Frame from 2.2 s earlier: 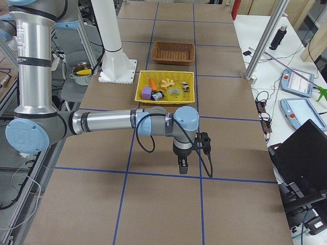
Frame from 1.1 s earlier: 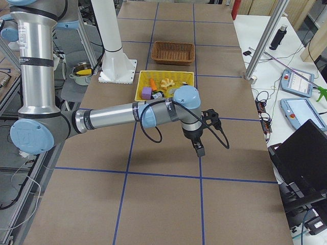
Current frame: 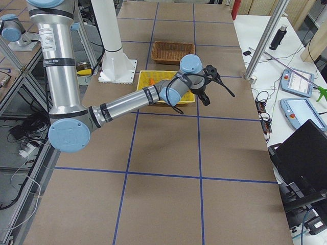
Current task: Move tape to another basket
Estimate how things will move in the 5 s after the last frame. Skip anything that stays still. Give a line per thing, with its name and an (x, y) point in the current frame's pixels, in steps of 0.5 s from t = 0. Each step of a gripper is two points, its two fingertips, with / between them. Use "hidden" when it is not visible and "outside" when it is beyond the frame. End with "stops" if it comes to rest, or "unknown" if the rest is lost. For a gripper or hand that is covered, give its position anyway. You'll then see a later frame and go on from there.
yellow tape roll: hidden hidden (175, 92) (175, 92) (175, 92) (175, 92) (185, 86) (194, 78) (193, 63) (193, 49) (192, 45)
right gripper: (207, 105)/(206, 103) (199, 101)/(200, 99) (191, 98)/(193, 94) (186, 97)/(189, 93) (183, 98)/(186, 95) (181, 99)/(183, 96) (190, 90)/(192, 87) (198, 81)/(200, 78) (196, 68)/(197, 66) (194, 57)/(195, 54) (192, 52)/(194, 50)

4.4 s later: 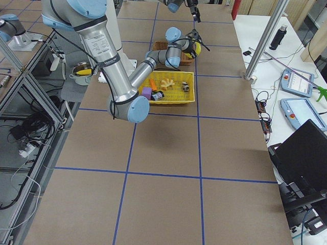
yellow tape roll: (193, 50) (192, 46) (191, 41) (190, 40) (190, 41) (190, 41) (188, 45) (185, 49) (183, 53) stops
right gripper: (194, 57)/(196, 55) (193, 53)/(194, 51) (191, 49)/(192, 46) (191, 50)/(193, 46) (193, 55)/(194, 50) (195, 60)/(196, 54) (199, 88)/(201, 82) (204, 116)/(205, 110) (208, 143)/(210, 138) (208, 145)/(210, 140) (206, 148)/(208, 143)
left gripper: (199, 22)/(196, 21) (196, 26)/(193, 25) (193, 30)/(190, 28) (191, 32)/(189, 31) (191, 33)/(189, 32) (191, 34)/(190, 33) (189, 39)/(187, 37) (187, 43)/(185, 41) (184, 47)/(183, 45) (183, 44)/(182, 42) (188, 34)/(186, 31)

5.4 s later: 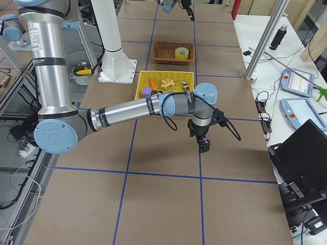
right gripper: (204, 152)/(206, 147) (194, 165)/(196, 160) (187, 175)/(189, 169) stops

